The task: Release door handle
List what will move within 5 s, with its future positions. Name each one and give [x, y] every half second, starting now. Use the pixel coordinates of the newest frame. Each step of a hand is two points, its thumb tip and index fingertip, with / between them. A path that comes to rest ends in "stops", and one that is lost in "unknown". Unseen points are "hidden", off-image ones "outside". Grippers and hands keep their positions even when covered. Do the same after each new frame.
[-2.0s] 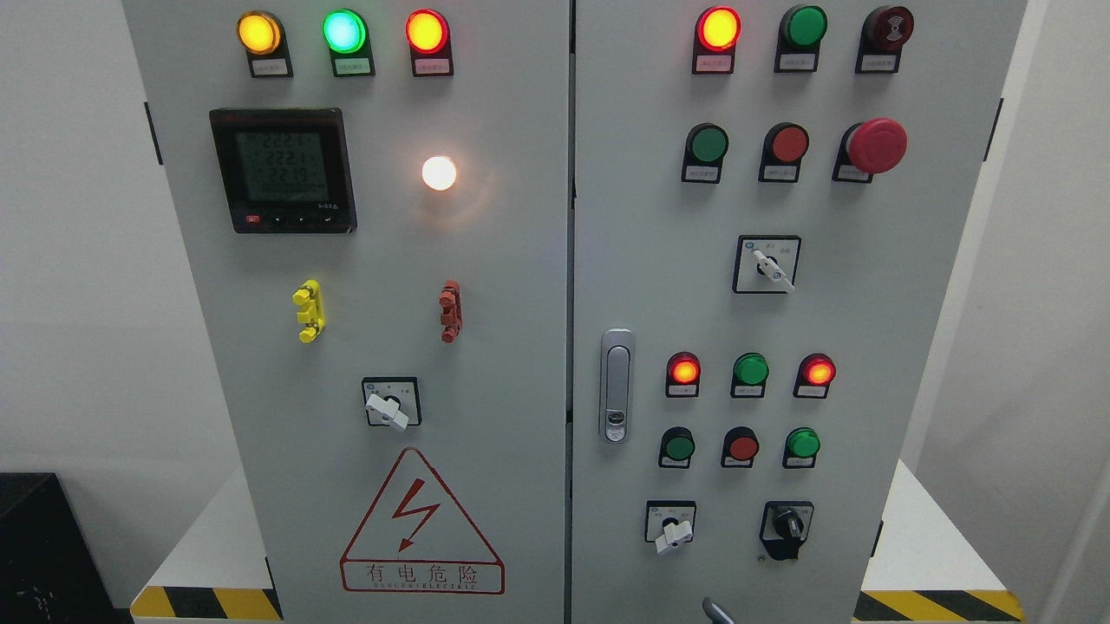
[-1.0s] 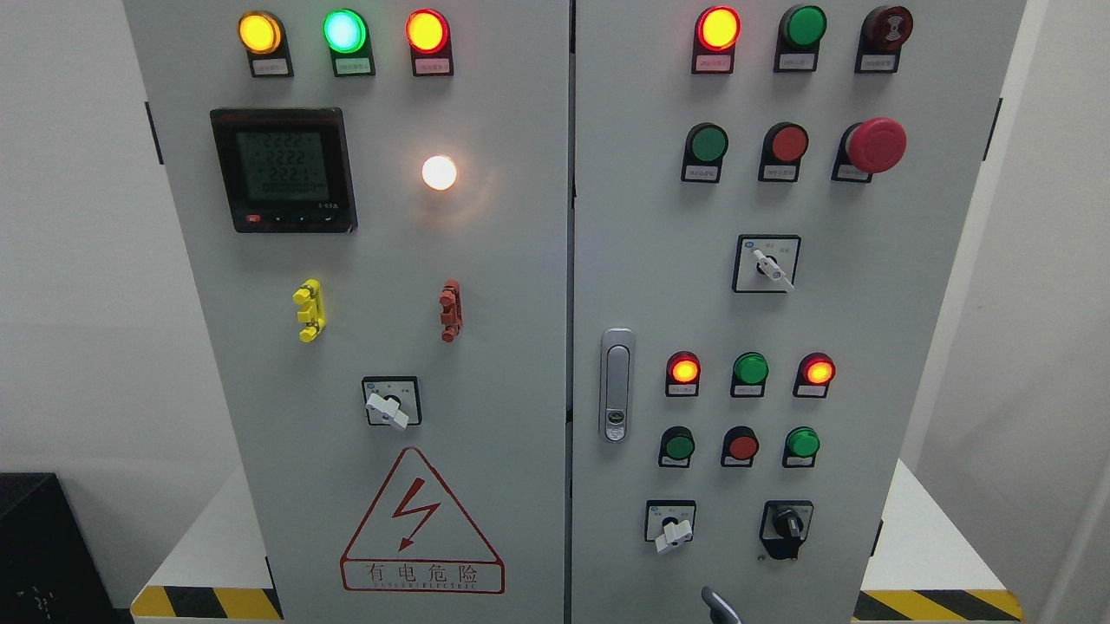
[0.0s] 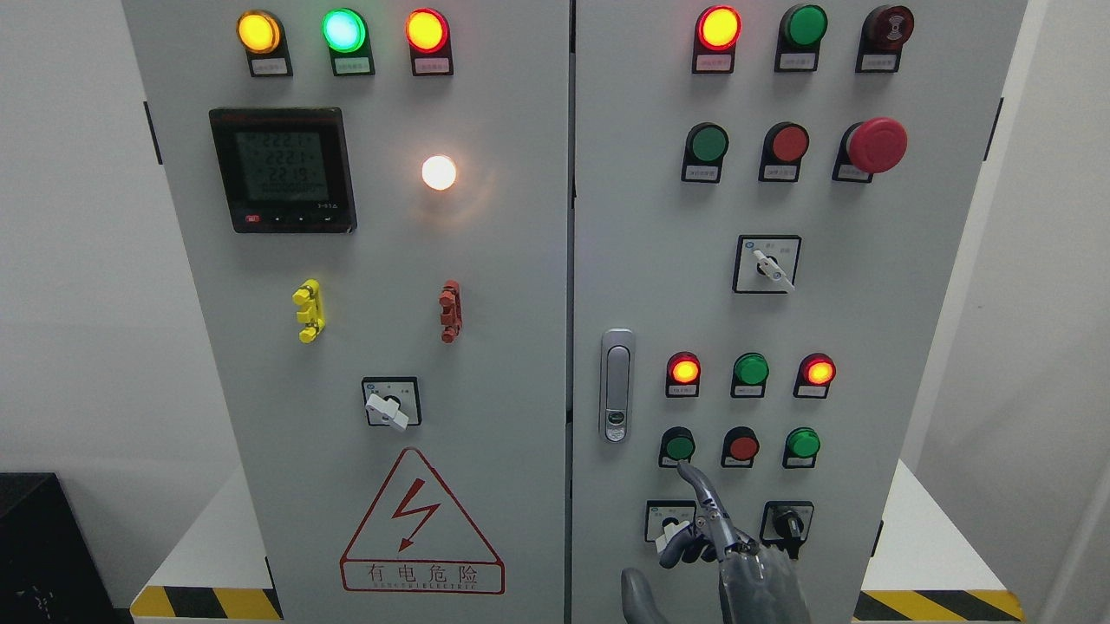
robot hand: [630, 572]/[682, 466] [595, 532]/[642, 430] [579, 523]/[616, 426] [578, 519]/[615, 425] [576, 514]/[613, 423] [574, 510]/[612, 421] [576, 518]/[613, 424] [578, 527]/[614, 428] [578, 530]/[614, 431] [578, 522]/[614, 438] [581, 509]/[621, 452]

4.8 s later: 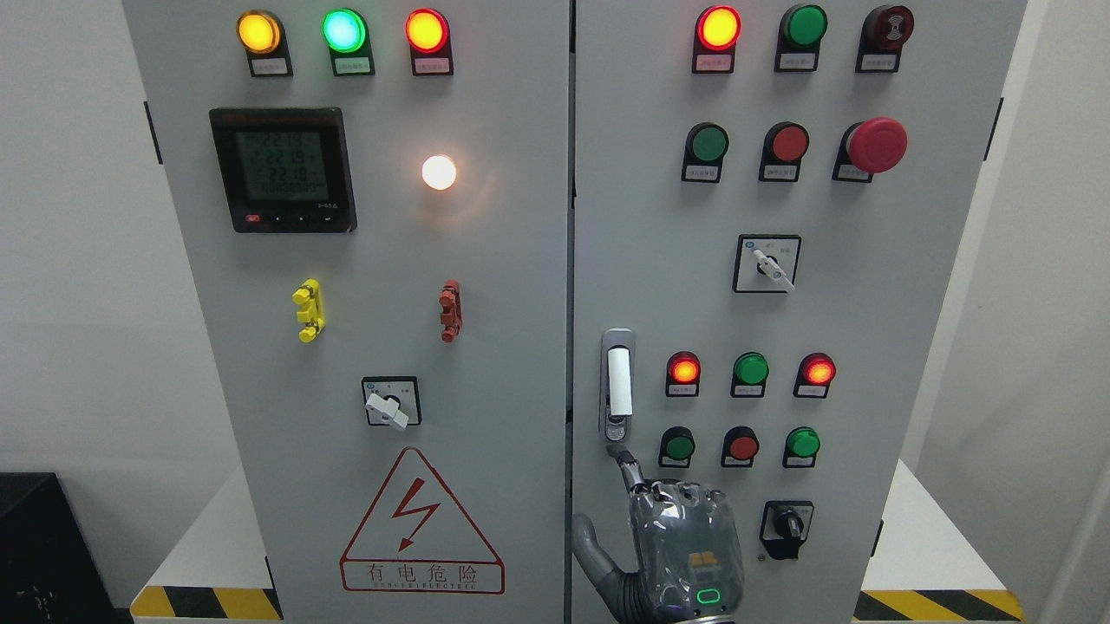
robot hand: [579, 517]/[614, 447] [584, 497]/[630, 459] [590, 475]/[646, 463] [594, 445]/[654, 440] [595, 421]/[656, 419] [602, 414]/[664, 416] [607, 407]/[669, 414] [611, 407]/[672, 416] [618, 408]/[677, 417] [625, 408]/[682, 418] [631, 405]/[688, 417]

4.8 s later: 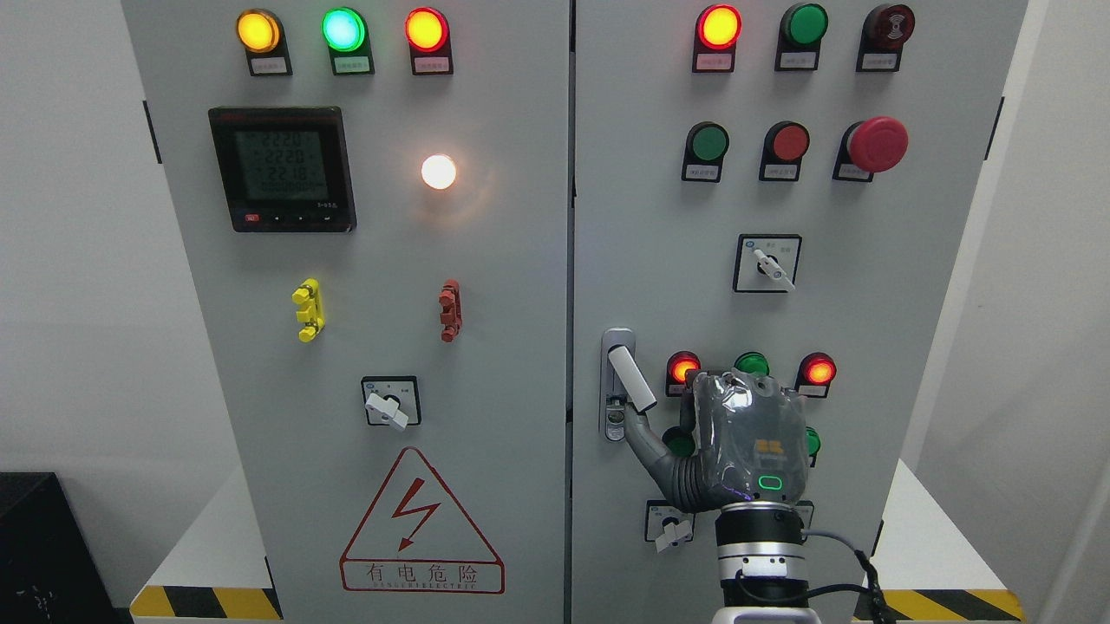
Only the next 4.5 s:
robot hand: [628, 407]/[685, 418] [636, 402]/[693, 415] [645, 396]/[701, 413] [652, 392]/[708, 408] [658, 386]/[713, 400] [660, 395]/[714, 413] [664, 449]/[713, 455] [691, 508]/[736, 466] [737, 493]/[794, 404] [760, 465]/[836, 359]

